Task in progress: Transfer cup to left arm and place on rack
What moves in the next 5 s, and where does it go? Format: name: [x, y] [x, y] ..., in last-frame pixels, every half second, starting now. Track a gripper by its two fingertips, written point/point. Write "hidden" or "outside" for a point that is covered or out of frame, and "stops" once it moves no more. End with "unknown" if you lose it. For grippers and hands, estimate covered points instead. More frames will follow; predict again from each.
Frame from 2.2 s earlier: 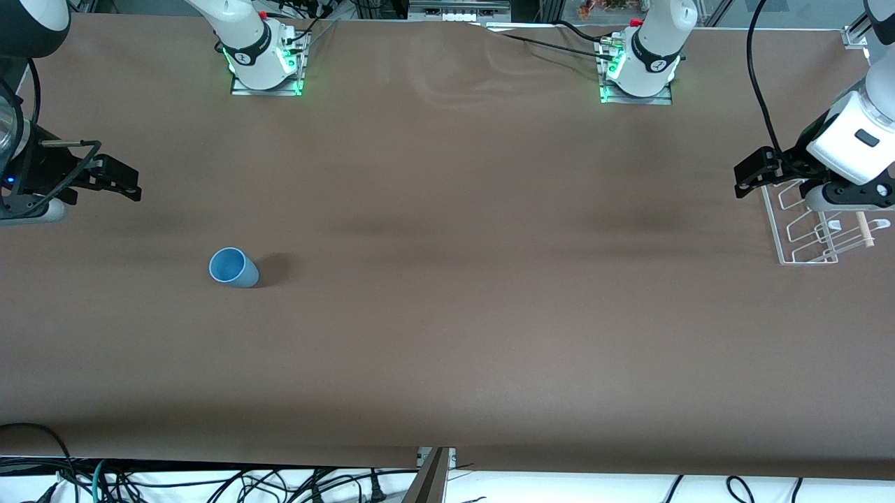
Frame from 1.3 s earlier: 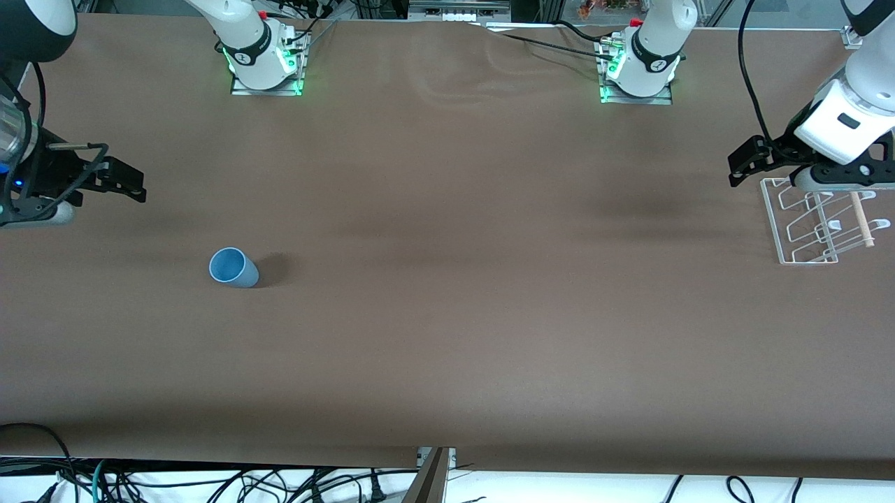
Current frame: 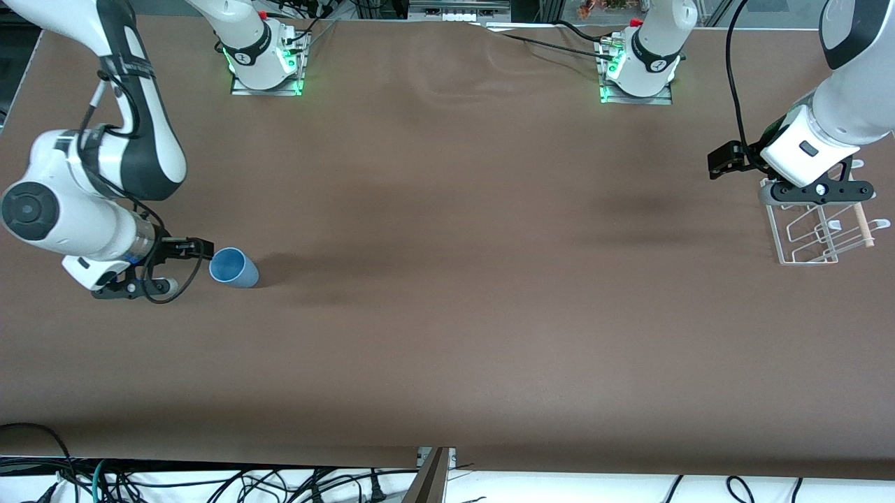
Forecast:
blue plastic cup: [234, 267] [234, 267] [234, 267] [239, 269] [264, 273] [340, 271] [425, 254] [479, 237] [496, 228] [505, 222] [507, 220]
robot's left gripper: [713, 173]/[766, 173] [703, 175]/[757, 177] [695, 183]/[748, 186] [699, 184]/[753, 186] [702, 186]/[756, 188] [692, 184]/[744, 198] [636, 185]/[666, 221] [596, 187]/[604, 237] [543, 198]/[544, 250] [522, 195]/[522, 245] [516, 204]/[516, 243]
robot's right gripper: [165, 259]/[208, 256] [183, 262]/[223, 260] [193, 267]/[225, 265] [214, 267]/[216, 267] [240, 275]/[242, 276] [315, 274]/[317, 274] [404, 255]/[406, 255] [463, 237]/[464, 237] [484, 224]/[486, 224] stops

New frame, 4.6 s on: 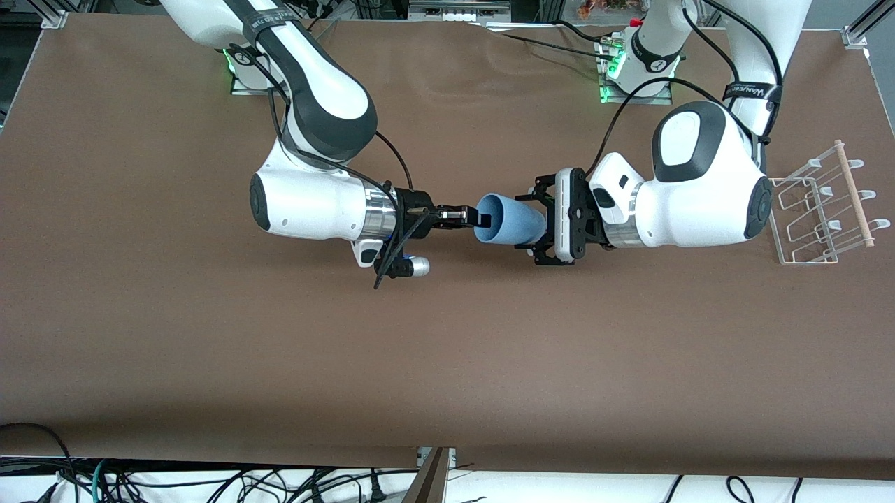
blue plastic cup: [508, 221] [507, 219] [521, 216] [579, 207] hidden hidden [874, 212] [869, 213] [862, 215] [853, 216] hidden
robot's left gripper: [518, 200]/[518, 244] [516, 204]/[516, 243] [522, 201]/[521, 240] [605, 194]/[605, 233] [713, 198]/[719, 235] [841, 174]/[862, 209] [867, 191]/[891, 223] [862, 190]/[884, 219] [865, 201]/[886, 229] [851, 202]/[868, 229] [845, 207]/[868, 242]
robot's right gripper: [486, 222]/[488, 221] [485, 222]/[488, 222] [456, 234]/[480, 233] [384, 254]/[412, 255] [295, 269]/[328, 262] [193, 270]/[233, 257] [85, 240]/[144, 228] [74, 210]/[134, 203] [72, 206]/[131, 201] stops

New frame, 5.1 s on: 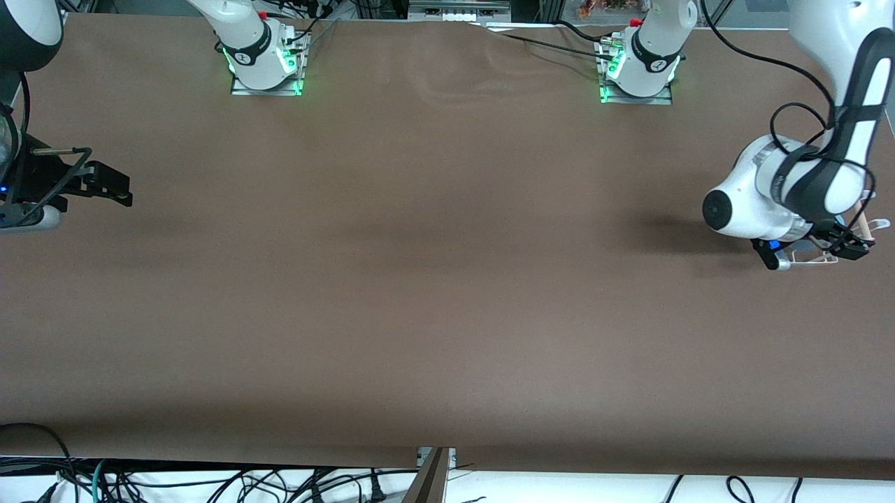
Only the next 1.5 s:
robot's left gripper: [843, 209]/[872, 243] [776, 212]/[824, 234] [699, 214]/[751, 226] [725, 218]/[780, 226]

